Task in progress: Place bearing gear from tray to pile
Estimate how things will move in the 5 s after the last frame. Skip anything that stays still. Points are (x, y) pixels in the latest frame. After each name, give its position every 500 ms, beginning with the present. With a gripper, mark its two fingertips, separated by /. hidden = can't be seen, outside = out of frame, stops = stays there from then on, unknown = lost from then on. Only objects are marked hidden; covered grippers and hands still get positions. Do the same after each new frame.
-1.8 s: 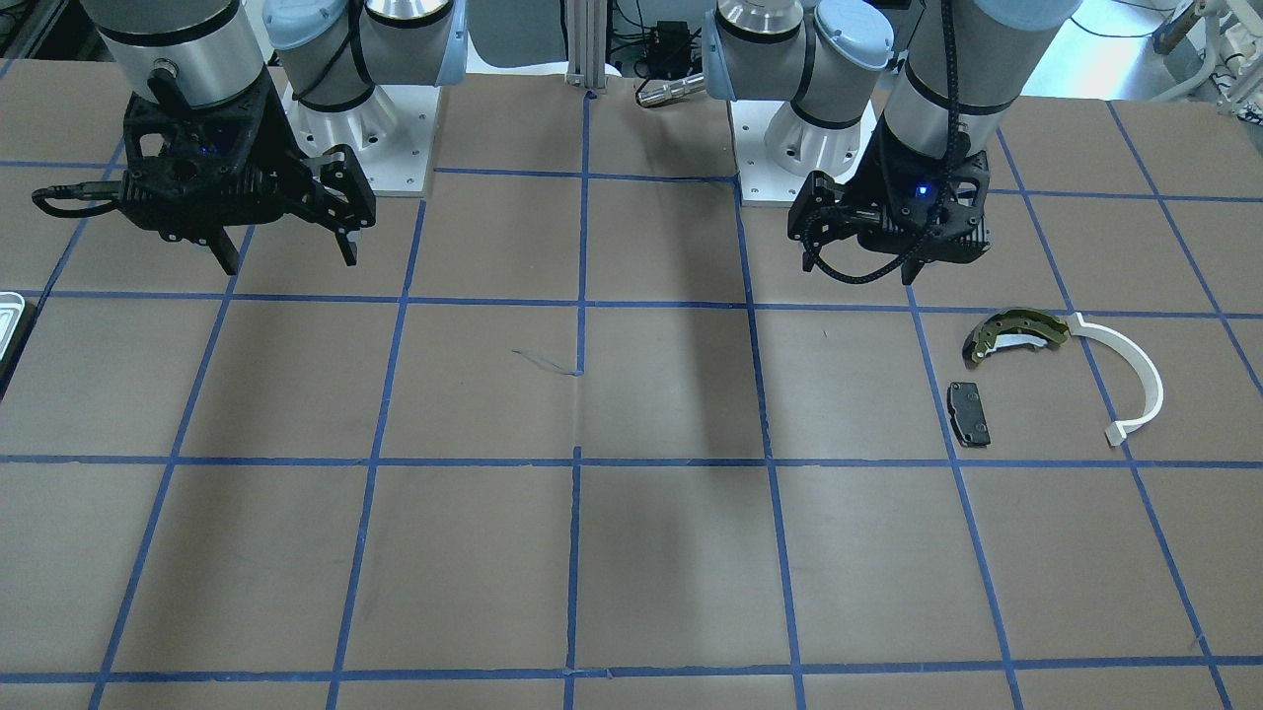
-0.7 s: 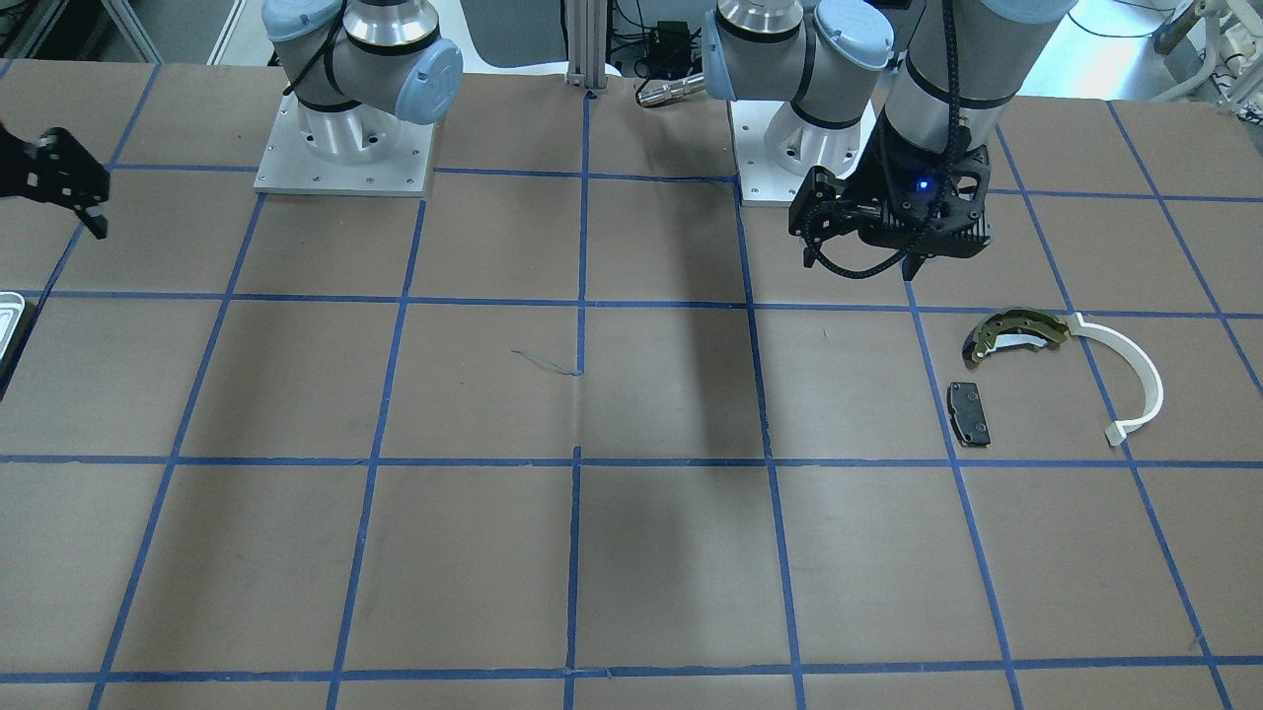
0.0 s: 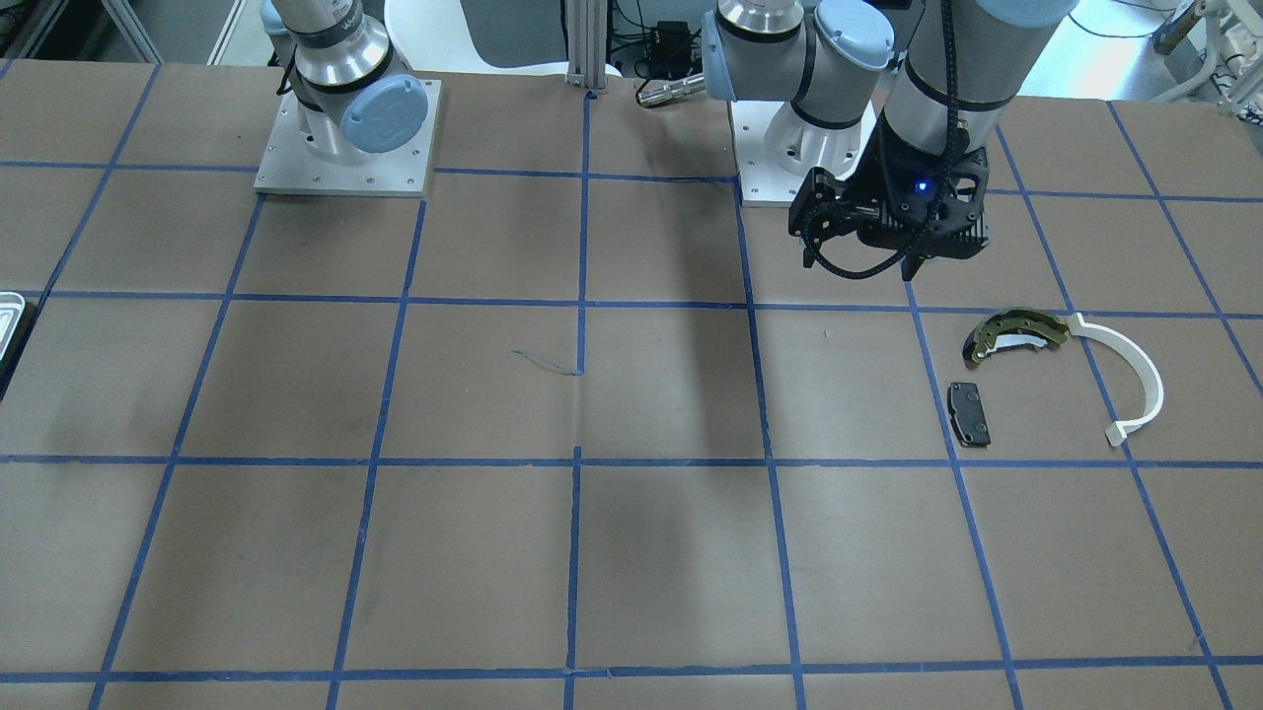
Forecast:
robot's right gripper: outside outside outside outside outside outside (65, 411)/(36, 417) (369, 410)/(344, 412) (591, 372)/(571, 371) (645, 362)/(625, 359) (582, 396)/(514, 382)

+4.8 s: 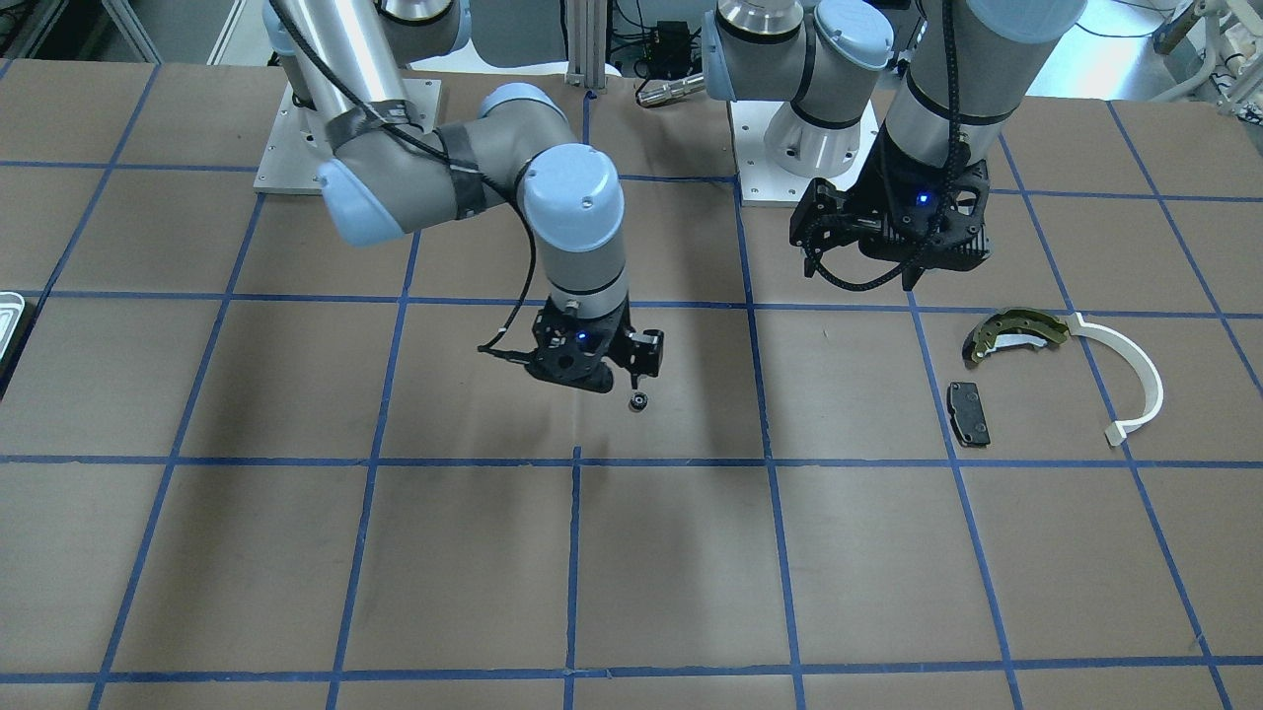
robot's left gripper: (899, 286)/(810, 273) (890, 313)/(803, 301) (816, 351)/(735, 343) (735, 404)/(661, 395) (692, 418)/(624, 406) (679, 412)/(619, 401) (670, 405)/(631, 397) (656, 406)/(639, 403) (742, 418)/(723, 416) (951, 420)/(932, 418) (1076, 385)/(1058, 384)
robot's right gripper: (627, 381)/(577, 370) (433, 415)/(356, 401) (172, 404)/(83, 394) outside outside outside outside outside outside outside outside

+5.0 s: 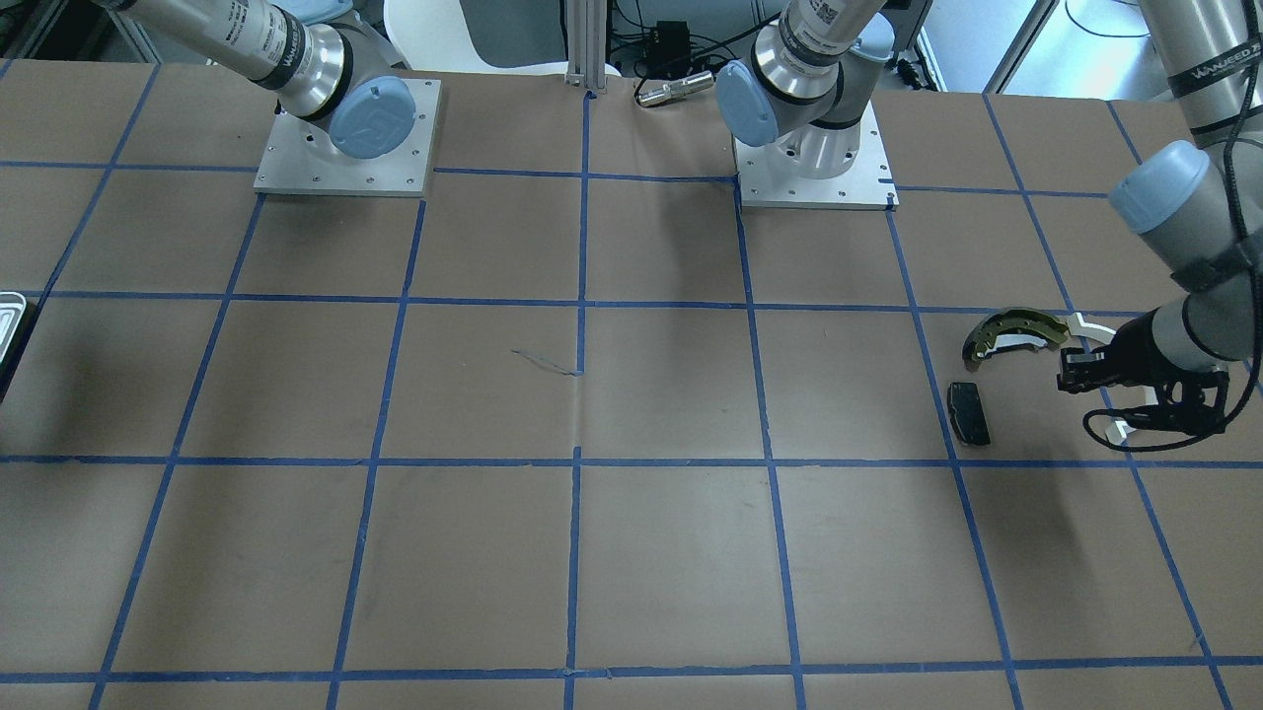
robot's left gripper: (1072, 387)/(1054, 386) (1084, 383)/(1068, 382) (1074, 393)/(1059, 392) (1085, 396)/(1054, 396) (1111, 408)/(1049, 405) (1107, 408)/(1036, 406) (1082, 408)/(1004, 402) (984, 428)/(906, 417) (817, 412)/(739, 403) (693, 393)/(621, 387) (651, 389)/(585, 383)
robot's right gripper: outside outside outside (239, 433)/(218, 431) (471, 381)/(451, 381) (592, 355)/(574, 355) (633, 372)/(596, 372) (463, 391)/(373, 396) (289, 247)/(176, 250) (366, 243)/(260, 242) (375, 266)/(274, 263)

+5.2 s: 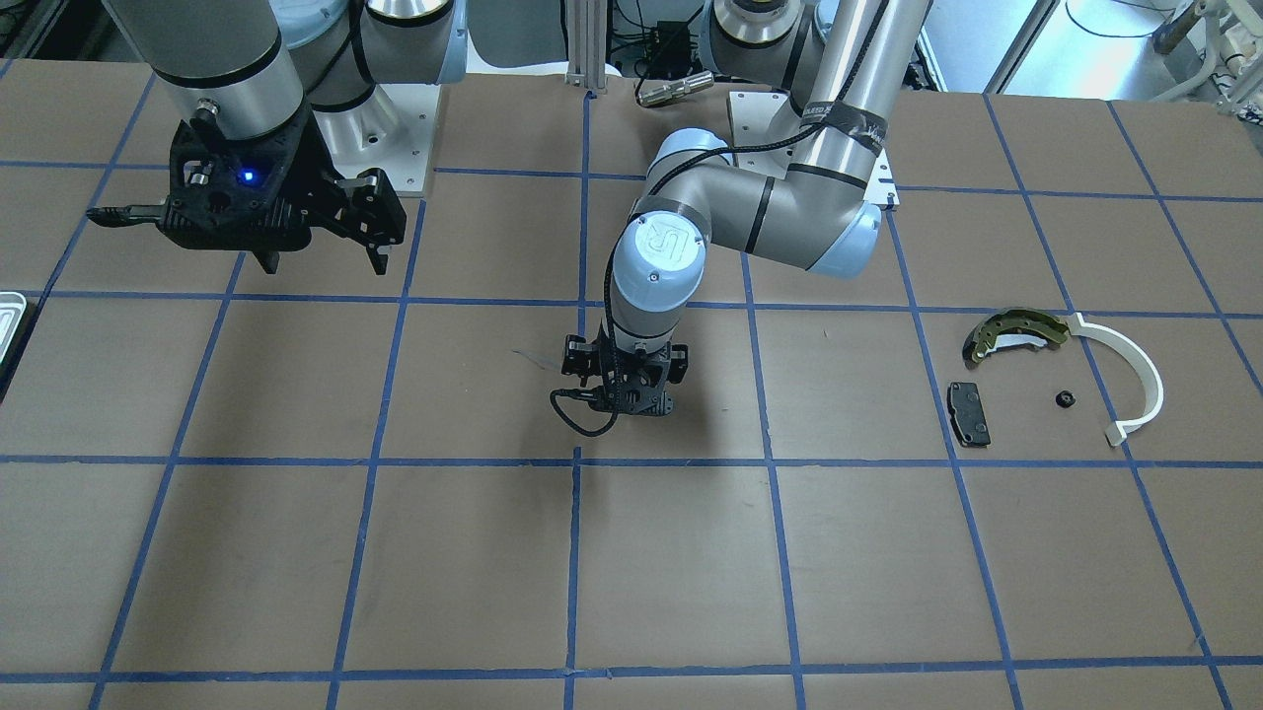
robot's left gripper: (647, 385)/(585, 380) (642, 382)/(592, 378) (634, 382)/(598, 379) (629, 389)/(612, 387) (704, 409)/(685, 407) (905, 398)/(885, 395) (1051, 379)/(1031, 377) (1067, 385)/(1049, 384) (1056, 396)/(1039, 395) stops

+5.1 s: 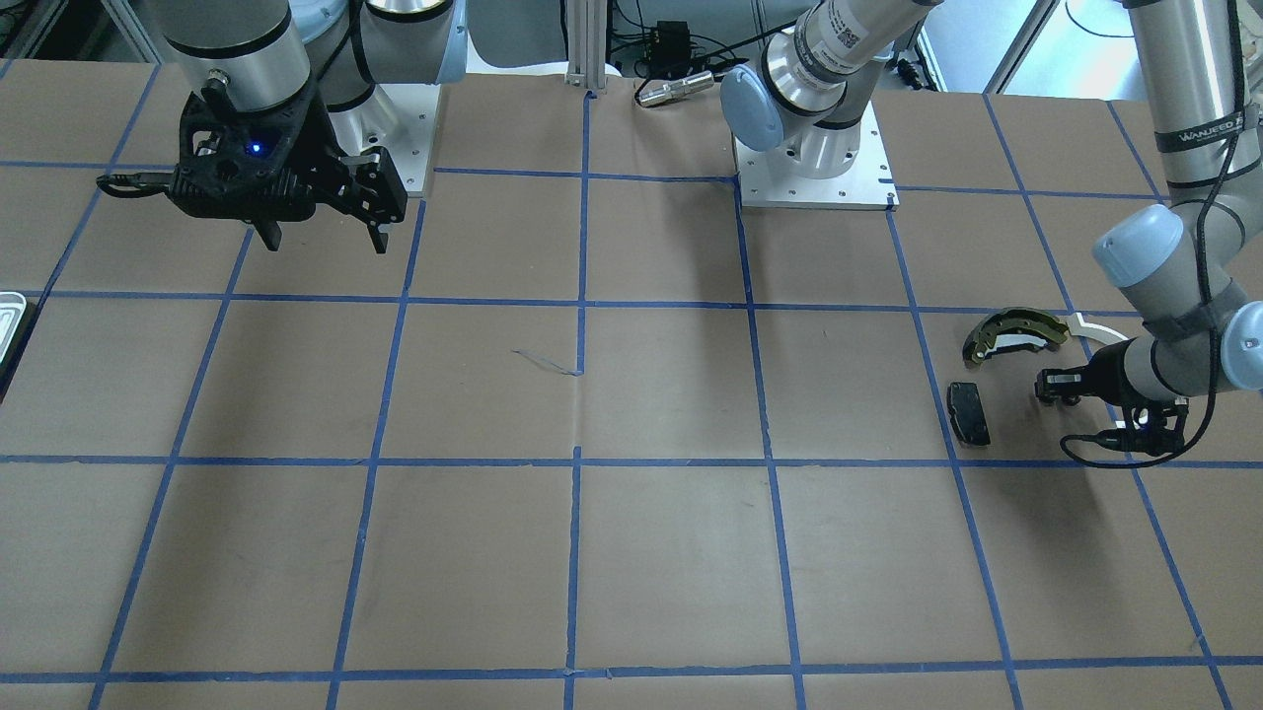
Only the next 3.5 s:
robot's left gripper: (1056, 391)/(1038, 391) (1081, 392)/(1034, 391) (1089, 397)/(1034, 394) (1091, 364)/(1015, 360) (977, 318)/(886, 312) (890, 284)/(798, 282) (883, 272)/(791, 270) (878, 268)/(788, 265)

